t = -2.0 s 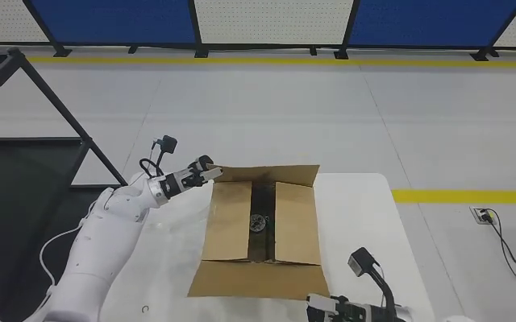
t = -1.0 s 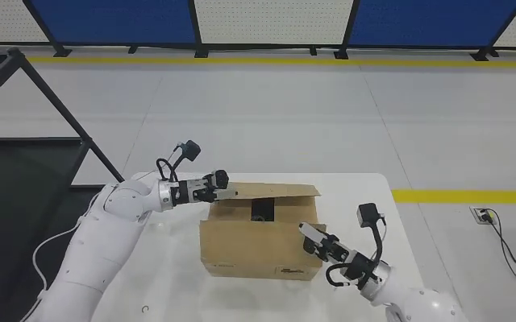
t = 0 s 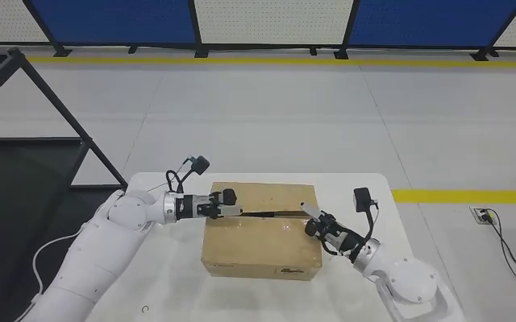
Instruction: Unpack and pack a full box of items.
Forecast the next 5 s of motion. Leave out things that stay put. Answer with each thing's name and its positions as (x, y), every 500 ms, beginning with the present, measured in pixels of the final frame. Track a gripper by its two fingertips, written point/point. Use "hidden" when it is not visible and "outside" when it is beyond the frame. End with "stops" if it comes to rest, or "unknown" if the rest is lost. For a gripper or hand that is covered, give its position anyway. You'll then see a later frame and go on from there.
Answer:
robot's left gripper: (234, 197)/(241, 211) (232, 199)/(239, 211) (231, 199)/(238, 211) (214, 172)/(204, 177) (198, 172)/(180, 176) (193, 172)/(178, 171) (178, 202)/(158, 190) (175, 205)/(153, 188) (176, 241)/(172, 219) (190, 235)/(184, 207) (190, 224)/(179, 197)
robot's right gripper: (302, 203)/(310, 223) (298, 197)/(305, 219) (300, 191)/(306, 215) stops

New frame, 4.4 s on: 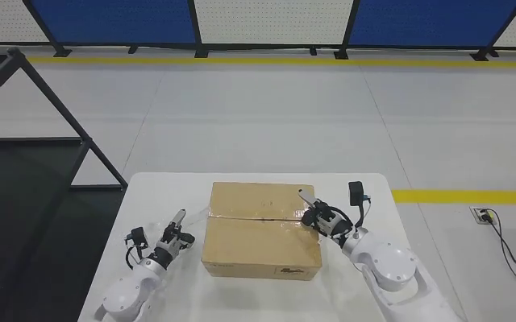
clear tape strip: (182, 221) (181, 219) (180, 217) (179, 215) (179, 216) (180, 217) (182, 217) (180, 208) (176, 200) (176, 194) (179, 191)
robot's left gripper: (188, 237)/(182, 209) (190, 226)/(180, 198) (182, 213)/(165, 189) (171, 220)/(154, 198) (174, 223)/(157, 199) (181, 222)/(169, 196) (187, 223)/(178, 196) (181, 205)/(162, 182) (164, 194)/(132, 181) (165, 187)/(135, 176) (170, 184)/(143, 175)

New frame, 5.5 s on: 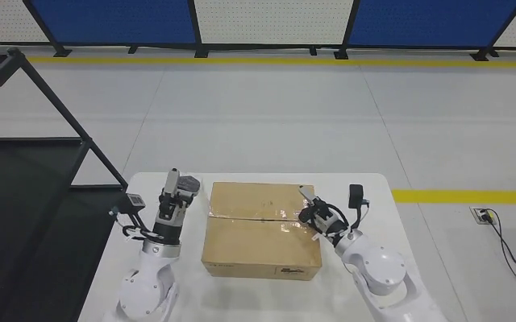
clear tape strip: (191, 187) (206, 183) (228, 184) (237, 188) (246, 202) (252, 223) (253, 226) (254, 228) stops
robot's left gripper: (190, 179)/(173, 171) (220, 183)/(215, 178) (243, 188)/(245, 184) (251, 194)/(258, 188) (265, 198)/(276, 196) (272, 202)/(289, 203) (274, 199)/(293, 200) (240, 196)/(249, 200) (191, 211)/(194, 198) (197, 215)/(195, 197) (205, 212)/(202, 186)

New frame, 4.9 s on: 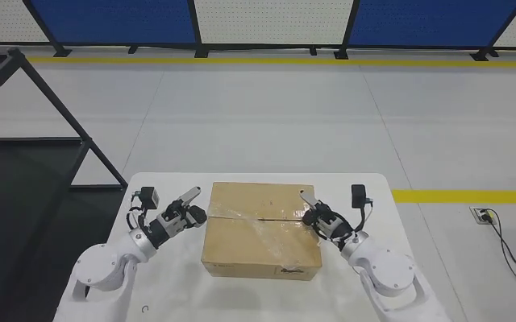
clear tape strip: (255, 229) (255, 229) (255, 229) (255, 228) (255, 228) (255, 227) (255, 224) (256, 221) (258, 218) (260, 216) (261, 215)
robot's left gripper: (202, 213)/(197, 187) (212, 213)/(211, 187) (212, 215)/(212, 190) stops
robot's right gripper: (301, 190)/(308, 214) (299, 194)/(307, 215) (316, 237)/(323, 250) (304, 265)/(317, 273) (284, 271)/(298, 280) (282, 261)/(292, 272) (278, 250)/(288, 264) (278, 244)/(278, 245) (284, 220)/(283, 239) (296, 207)/(289, 236) (300, 197)/(293, 226)

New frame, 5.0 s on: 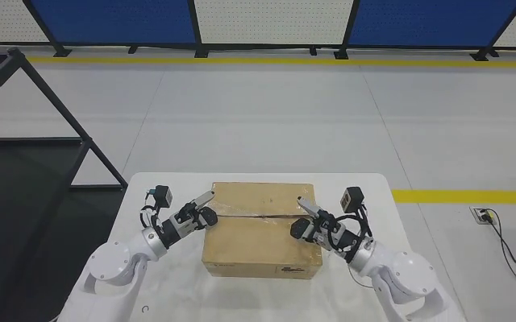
robot's right gripper: (300, 197)/(293, 226) (320, 195)/(321, 215) (313, 203)/(320, 222) (311, 207)/(319, 223) (305, 215)/(316, 226) (301, 213)/(309, 220) (307, 216)/(307, 216) (311, 213)/(318, 219) (315, 210)/(327, 218) (311, 210)/(324, 218) (313, 207)/(323, 214)

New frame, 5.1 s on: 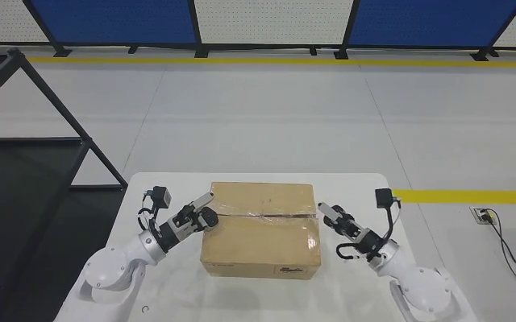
robot's left gripper: (214, 214)/(210, 193) (214, 214)/(212, 193) (215, 214)/(213, 193) (215, 221)/(214, 200) (216, 222)/(216, 201) (217, 222)/(217, 201) (217, 222)/(218, 202) (218, 222)/(219, 202) (219, 222)/(220, 202) stops
robot's right gripper: (319, 205)/(328, 211) (311, 216)/(322, 223) (315, 218)/(324, 221) (311, 222)/(320, 224) (307, 221)/(319, 226) (305, 222)/(316, 224) (301, 222)/(314, 223) (305, 221)/(312, 233) (311, 223)/(318, 233) (306, 233)/(320, 222) (285, 252)/(329, 214)

